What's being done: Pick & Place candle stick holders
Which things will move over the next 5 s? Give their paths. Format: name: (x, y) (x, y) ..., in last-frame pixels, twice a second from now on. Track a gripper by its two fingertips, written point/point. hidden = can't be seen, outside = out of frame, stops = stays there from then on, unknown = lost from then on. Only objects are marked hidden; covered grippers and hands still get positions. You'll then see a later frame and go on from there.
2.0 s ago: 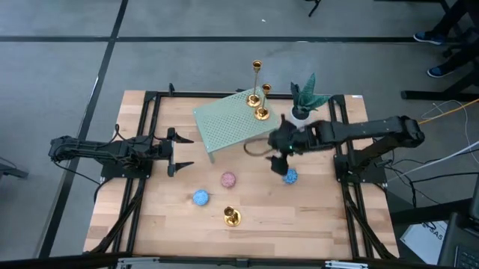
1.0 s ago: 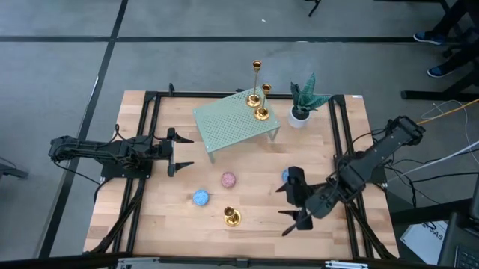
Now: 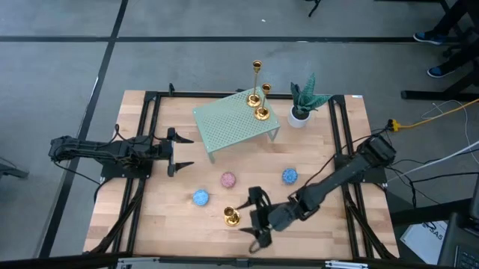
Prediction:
gold candlestick holder: (231, 216) (231, 216) (231, 216) (239, 228) (245, 221) (246, 186) (242, 129) (248, 101) (243, 102) (247, 99) (244, 97)
robot's right gripper: (239, 228)/(236, 209) (230, 222)/(226, 203) (229, 218)/(227, 209) (235, 225)/(234, 224) (245, 223)/(245, 222) (252, 182)/(252, 181) (246, 123)/(246, 123) (251, 93)/(251, 93) (246, 93)/(246, 92) (249, 90)/(250, 90) (247, 93)/(249, 90)

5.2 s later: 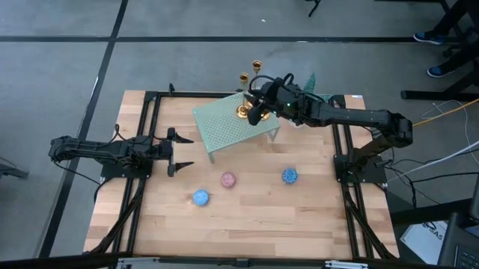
robot's right gripper: (245, 95)/(248, 91) (240, 103)/(245, 96) (236, 117)/(241, 104) (237, 117)/(242, 104) (241, 117)/(247, 105) (256, 126)/(261, 115) (271, 151)/(275, 141) (282, 171)/(286, 154) (297, 182)/(301, 165) (292, 182)/(296, 165) (289, 182)/(293, 165)

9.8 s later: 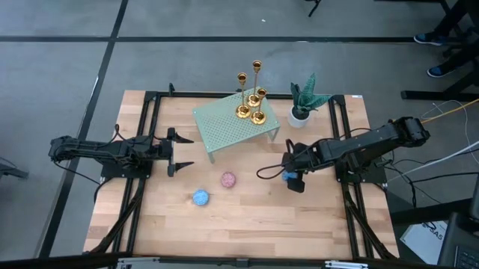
dark blue patterned candle tin: (290, 176) (288, 176) (287, 176) (287, 176) (287, 176) (287, 175) (287, 175) (283, 175) (271, 173) (253, 163) (231, 148)
robot's right gripper: (287, 180)/(291, 163) (288, 184)/(292, 167) (284, 184)/(288, 168) (284, 183)/(287, 166) (286, 183)/(290, 166) (286, 184)/(290, 168) (286, 182)/(289, 169) (284, 184)/(286, 172) (270, 182)/(273, 169) (256, 174)/(258, 159) (231, 158)/(235, 143)

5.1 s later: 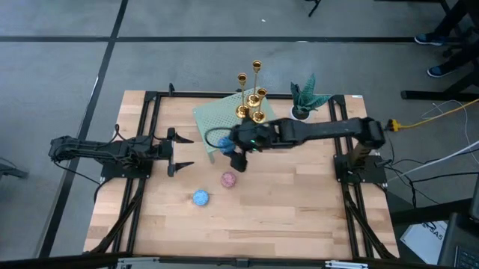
dark blue patterned candle tin: (227, 145) (217, 138) (218, 139) (218, 136) (218, 136) (218, 136) (218, 136) (217, 134) (217, 132) (218, 132) (216, 123)
robot's right gripper: (226, 153)/(230, 139) (214, 145)/(221, 133) (215, 147)/(222, 132) (214, 139)/(221, 123) (219, 157)/(220, 138) (222, 154)/(222, 149) (223, 148)/(223, 148) (220, 134)/(220, 134) (218, 130)/(218, 130) (221, 145)/(221, 145) (217, 130)/(217, 130)

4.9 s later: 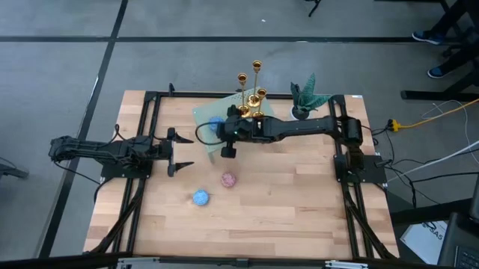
robot's right gripper: (218, 132)/(218, 132) (217, 124)/(217, 124) (206, 149)/(206, 147) (225, 179)/(222, 167) (234, 189)/(226, 170) (233, 194)/(225, 176) (228, 189)/(221, 171) (228, 189)/(222, 170) (232, 189)/(227, 172) (228, 186)/(225, 173) (230, 184)/(227, 171)

